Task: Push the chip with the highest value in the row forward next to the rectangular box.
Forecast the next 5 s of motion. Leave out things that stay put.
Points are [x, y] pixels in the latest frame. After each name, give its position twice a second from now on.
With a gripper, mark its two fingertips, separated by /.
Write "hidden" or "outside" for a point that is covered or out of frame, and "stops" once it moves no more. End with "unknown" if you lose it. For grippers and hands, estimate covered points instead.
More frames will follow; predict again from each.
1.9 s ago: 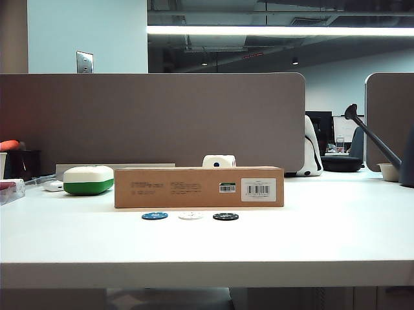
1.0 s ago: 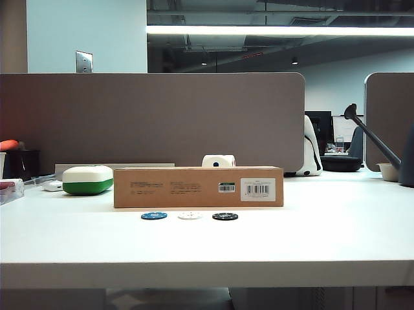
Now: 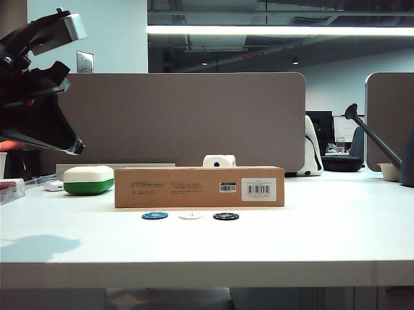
black poker chip: [226, 216] [226, 216] [226, 216] [226, 216] [226, 216] [226, 216] [226, 216] [228, 215] [232, 214] stops
robot's right gripper: outside outside [302, 131]/[302, 131] [243, 202]/[243, 202] [228, 214]/[228, 214] [220, 215]/[220, 215] [219, 213]/[219, 213] [216, 217]/[216, 217] [217, 210]/[217, 210] [224, 214]/[224, 214] [222, 215]/[222, 215]

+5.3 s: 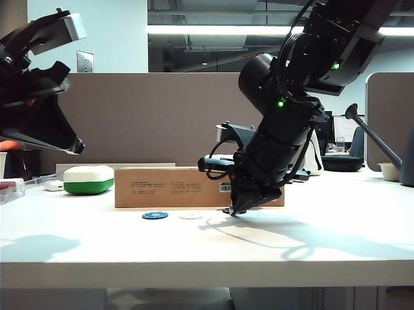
robot's left gripper: [82, 149]/[82, 149] [81, 149]/[81, 149] [81, 149]/[81, 149] [81, 149]/[81, 149] [82, 149]/[82, 149] [81, 149]/[81, 149] [18, 96]/[18, 96] outside outside outside outside
robot's right gripper: [228, 214]/[228, 214] [230, 213]/[230, 213] [227, 212]/[227, 212] [236, 188]/[236, 188] [245, 169]/[245, 169] [204, 162]/[204, 162] [245, 33]/[245, 33] outside outside stops

